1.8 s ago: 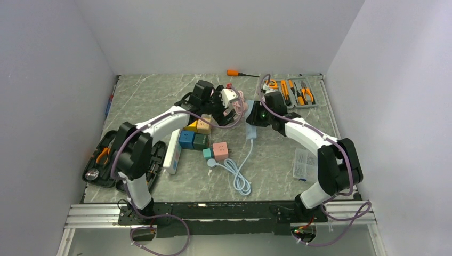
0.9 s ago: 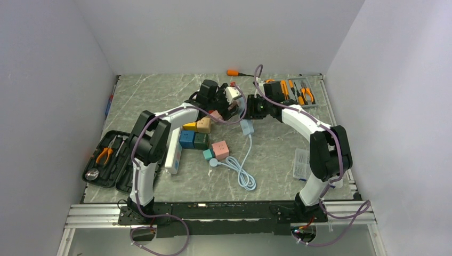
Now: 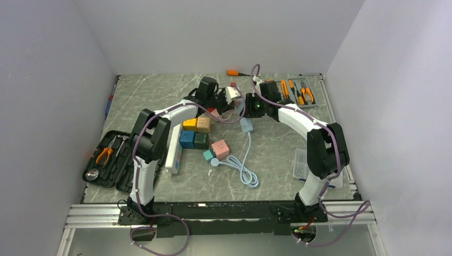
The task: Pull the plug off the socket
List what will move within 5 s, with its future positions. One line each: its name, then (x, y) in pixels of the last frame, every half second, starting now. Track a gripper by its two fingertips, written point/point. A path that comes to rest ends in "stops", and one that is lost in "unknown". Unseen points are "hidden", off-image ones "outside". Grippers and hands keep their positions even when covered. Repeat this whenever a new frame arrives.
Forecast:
light blue power strip: (244, 115) (244, 118) (244, 121) (244, 125) (245, 127) stops
round pink plug with cord: (237, 105) (237, 107) (238, 110) (239, 113) (242, 113) (239, 114) (237, 113) (237, 114) (235, 116) stops
robot's left gripper: (233, 106)/(234, 107) (232, 110)/(232, 111) (229, 112)/(229, 113) (230, 107)/(230, 107) (229, 103)/(230, 106) (217, 97)/(221, 116) (231, 111)/(229, 130) (236, 107)/(234, 125) (241, 106)/(234, 124) (237, 114)/(230, 130) (233, 116)/(229, 125)
robot's right gripper: (242, 115)/(246, 115) (242, 119)/(247, 119) (240, 121)/(244, 122) (244, 126)/(255, 129) (240, 122)/(253, 123) (242, 122)/(244, 123) (242, 121)/(245, 121) (244, 121)/(247, 120) (243, 121)/(246, 119) stops

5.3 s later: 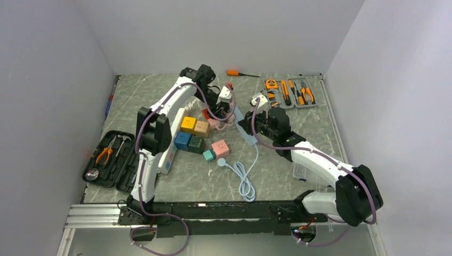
light blue power strip: (245, 127) (252, 135) (252, 135) (252, 135) (251, 126) (247, 114) (245, 114) (244, 114) (243, 113) (239, 115) (241, 107)
round pink plug with cord: (232, 117) (243, 122) (244, 122) (244, 122) (242, 113) (234, 106) (232, 106) (230, 106) (229, 106) (227, 107) (226, 113)
white cube adapter with picture: hidden (209, 108) hidden hidden hidden (200, 98) hidden hidden hidden hidden hidden
robot's left gripper: (232, 115)/(229, 122) (231, 109)/(230, 114) (230, 113)/(228, 118) (230, 109)/(224, 124) (233, 105)/(227, 122) (236, 98)/(232, 115) (233, 99)/(228, 116) (232, 106)/(228, 118) (228, 111)/(227, 114) (226, 112)/(225, 114) (223, 116)/(221, 119)
robot's right gripper: (239, 121)/(243, 118) (231, 117)/(244, 107) (248, 126)/(263, 124) (243, 133)/(251, 133) (245, 125)/(248, 125) (238, 114)/(241, 112) (236, 115)/(239, 112) (236, 114)/(239, 111) (234, 114)/(237, 111) (232, 114)/(235, 111) (229, 116)/(232, 113)

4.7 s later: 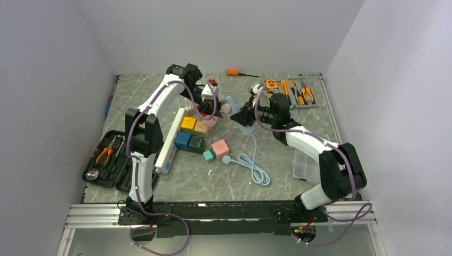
light blue power strip: (238, 115) (242, 102) (248, 104) (251, 108) stops
round pink plug with cord: (226, 108) (225, 116) (232, 118) (238, 117) (242, 119) (243, 120) hidden (243, 120) stops
pink cube socket: (220, 149) (220, 149) (220, 149) (220, 149) (220, 149) (220, 149) (220, 150) (217, 156) (220, 170) (230, 178) (230, 178)
small teal plug: (208, 155) (208, 155) (208, 155) (208, 155) (208, 155) (208, 155) (208, 155) (205, 161) (209, 176) (218, 185) (218, 185)
red cube adapter: (201, 110) (199, 111) (201, 111) (203, 111) (209, 113) stops
robot's left gripper: (225, 115)/(224, 117) (224, 121)/(223, 123) (227, 122)/(226, 124) (230, 116)/(229, 119) (236, 120)/(236, 123) (222, 102)/(226, 117) (179, 96)/(190, 107) (170, 110)/(182, 119) (172, 118)/(183, 131) (175, 119)/(185, 135) (176, 126)/(185, 145)
robot's right gripper: (231, 116)/(234, 112) (235, 104)/(238, 102) (239, 102)/(243, 100) (243, 112)/(256, 110) (252, 112)/(263, 113) (233, 138)/(247, 136) (209, 138)/(224, 133) (208, 155)/(220, 148) (215, 175)/(226, 167) (214, 170)/(229, 161) (227, 167)/(232, 164)

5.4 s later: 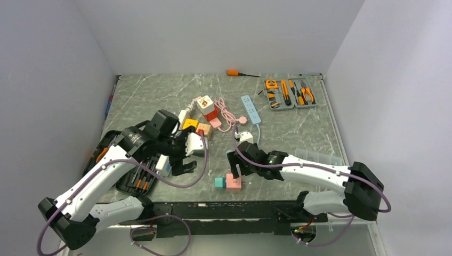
pink cube socket: (234, 182) (234, 182) (234, 182) (230, 177) (226, 172) (219, 164) (208, 167) (206, 168) (208, 169) (228, 175) (257, 146)
small teal plug: (220, 182) (220, 182) (220, 182) (218, 174) (215, 166) (209, 157) (195, 164) (194, 166) (194, 166) hidden hidden
robot's left gripper: (192, 147)/(193, 170) (194, 152)/(192, 176) (193, 152)/(191, 176) (194, 152)/(191, 176) (193, 149)/(190, 174) (196, 149)/(193, 173) (200, 151)/(196, 167) (200, 160)/(198, 165) (202, 160)/(200, 165) (193, 160)/(191, 165) (198, 163)/(195, 168)
robot's right gripper: (232, 170)/(248, 163) (225, 176)/(238, 161) (227, 192)/(236, 175) (224, 198)/(234, 180) (227, 191)/(235, 181) (215, 171)/(221, 159) (208, 180)/(211, 168) (204, 176)/(207, 164) (208, 177)/(210, 165) (225, 187)/(228, 175) (253, 151)/(266, 150)

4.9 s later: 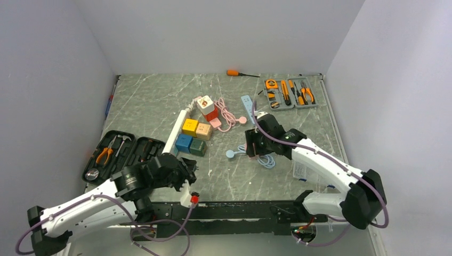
pink cube socket: (254, 146) (277, 146) (279, 146) stops
robot's left gripper: (196, 163)/(193, 168) (226, 150)/(223, 156) (247, 165)/(243, 171) (270, 173)/(267, 178) (282, 177)/(276, 184) (272, 162)/(261, 181) (198, 105)/(205, 126) (172, 106)/(184, 118) (177, 105)/(189, 114) (174, 113)/(184, 121) (172, 125)/(180, 133)
robot's right gripper: (248, 153)/(260, 150) (272, 145)/(285, 149) (271, 143)/(290, 149) (283, 104)/(303, 113) (288, 114)/(309, 123) (284, 115)/(305, 123) (245, 116)/(266, 117) (221, 121)/(235, 119) (225, 125)/(235, 123) (236, 125)/(241, 124) (244, 124)/(252, 125)

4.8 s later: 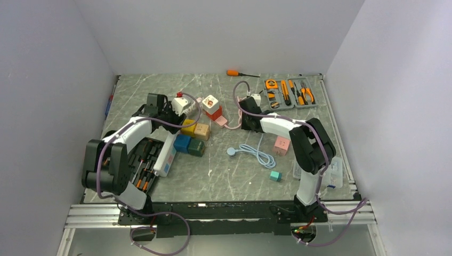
yellow cube socket: (189, 127) (189, 127) (189, 127) (189, 127) (189, 127) (189, 127) (190, 129) (193, 133) (196, 134) stops
tan cube adapter: (202, 132) (202, 132) (202, 132) (202, 132) (202, 132) (202, 132) (203, 134) (206, 139) (209, 142) stops
blue cube socket: (182, 144) (182, 144) (182, 144) (182, 144) (182, 144) (182, 144) (183, 146) (184, 149) (186, 151) stops
dark green cube adapter: (196, 148) (196, 148) (196, 148) (196, 148) (196, 148) (196, 148) (197, 150) (198, 156) (199, 159) stops
white cube adapter with picture: (210, 104) (210, 104) (210, 104) (210, 104) (210, 104) (211, 104) (215, 108) (221, 117) (224, 126) (224, 132) (224, 132)
red cube adapter: (214, 112) (214, 112) (214, 112) (214, 112) (214, 112) (214, 113) (217, 115) (221, 118) (224, 119) (225, 123) (225, 123)
robot's left gripper: (174, 121)/(181, 128) (172, 116)/(184, 127) (182, 91)/(193, 100) (190, 102)/(198, 107) (192, 104)/(199, 109) (196, 106)/(197, 107) (198, 108)/(198, 108) (202, 107)/(202, 107) (205, 108)/(205, 108) stops
robot's right gripper: (245, 125)/(250, 126) (229, 114)/(245, 112) (221, 119)/(234, 115) (231, 112)/(242, 112) (229, 113)/(239, 112) (230, 112)/(239, 112) (231, 108)/(239, 108) (235, 110)/(243, 111) (227, 91)/(237, 91) (214, 90)/(220, 87) (205, 101)/(210, 97)

